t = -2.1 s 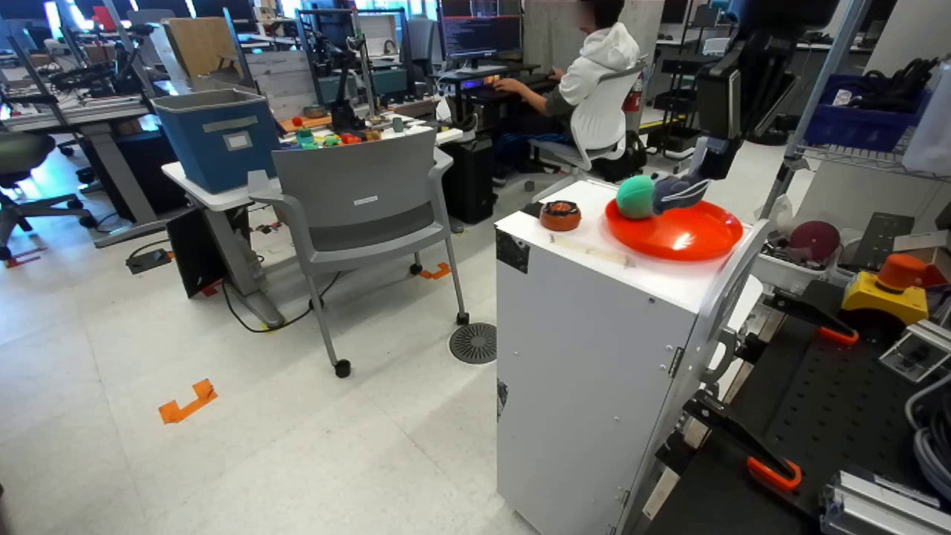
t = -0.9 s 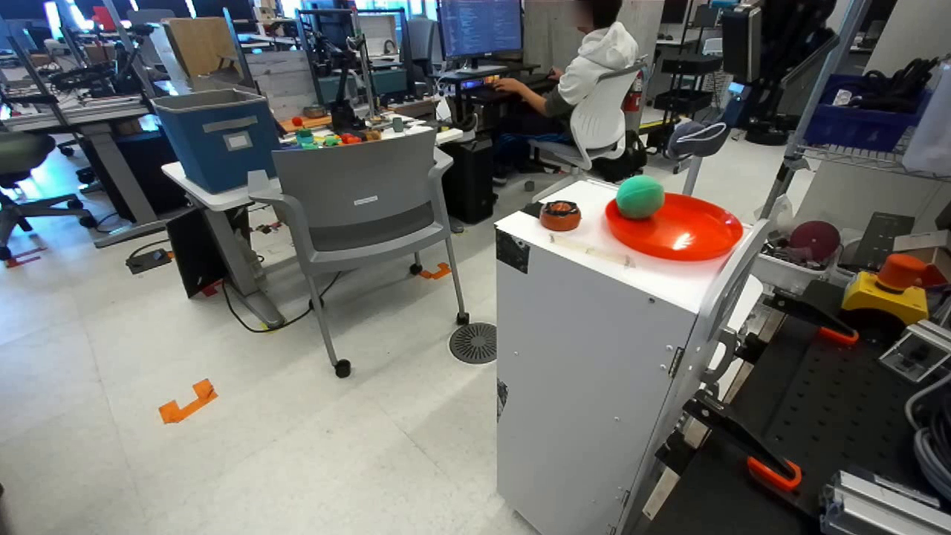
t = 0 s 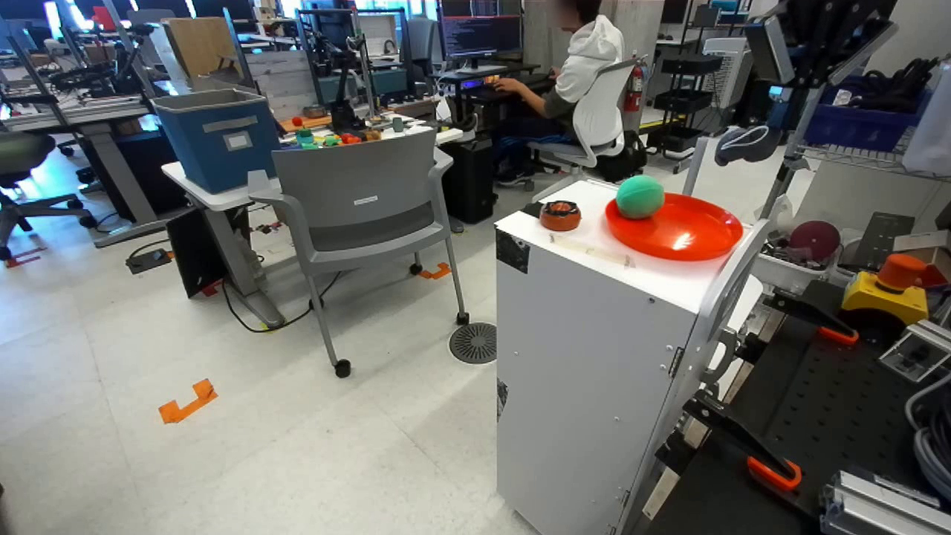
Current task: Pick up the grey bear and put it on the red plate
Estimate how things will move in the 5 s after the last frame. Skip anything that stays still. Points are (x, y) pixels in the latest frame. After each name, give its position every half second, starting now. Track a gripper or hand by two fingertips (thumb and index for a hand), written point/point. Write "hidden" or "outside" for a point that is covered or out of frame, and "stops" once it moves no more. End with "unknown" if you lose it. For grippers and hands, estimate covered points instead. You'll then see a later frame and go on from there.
grey plush bear: (747, 144) (735, 136) (723, 129) (709, 143) (692, 214) (703, 213) stops
hand on the left: (501, 83)/(492, 82) (499, 82)/(490, 81) (497, 80)/(487, 80) (518, 90)/(513, 90) (543, 149)/(541, 153) (543, 152)/(542, 157) (542, 146)/(541, 152) (540, 145)/(540, 151) (540, 146)/(540, 152) (536, 146)/(536, 152) (521, 140)/(521, 146)
hand on the right: (559, 74)/(553, 70) outside outside outside outside outside outside outside outside (637, 157)/(636, 163) (624, 150)/(621, 156)
gripper: (782, 128)/(781, 128) (770, 105)/(769, 105) (747, 105)/(746, 105) (743, 106)/(741, 106) (754, 101)/(726, 101) (778, 90)/(708, 90) (781, 87)/(706, 87) (796, 90)/(732, 94) stops

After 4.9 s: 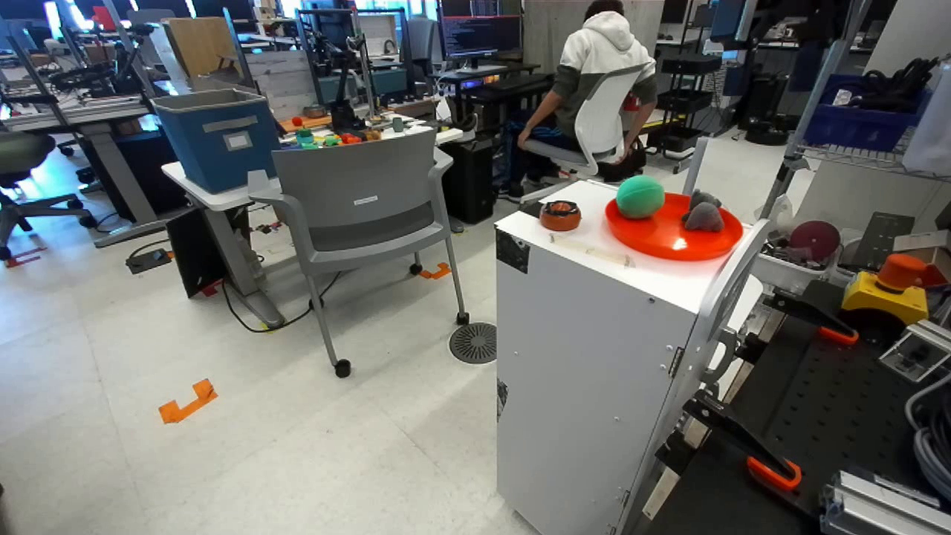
hand on the left: (522, 143)/(522, 149) (520, 122)/(516, 127) (519, 107)/(512, 112) (522, 109)/(515, 113) (524, 111)/(518, 114) (526, 111)/(520, 114) (528, 111)/(522, 114) (529, 111)/(523, 114) (529, 111)/(523, 114) (526, 112)/(520, 115) (510, 123)/(503, 126)

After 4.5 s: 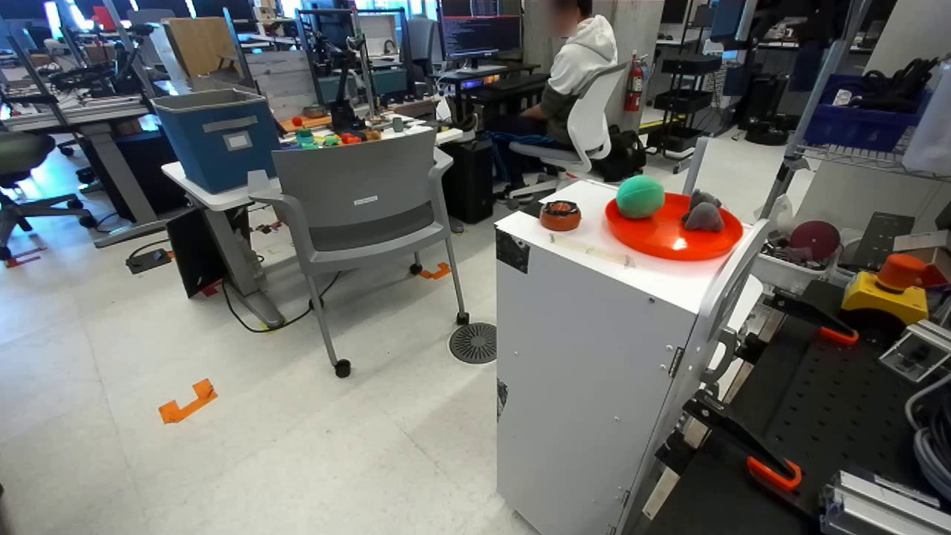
hand on the left: (528, 111)/(522, 114) (511, 122)/(505, 126) (495, 133)/(488, 137) (481, 141)/(474, 145) (481, 140)/(474, 144) (467, 119)/(459, 121) stops

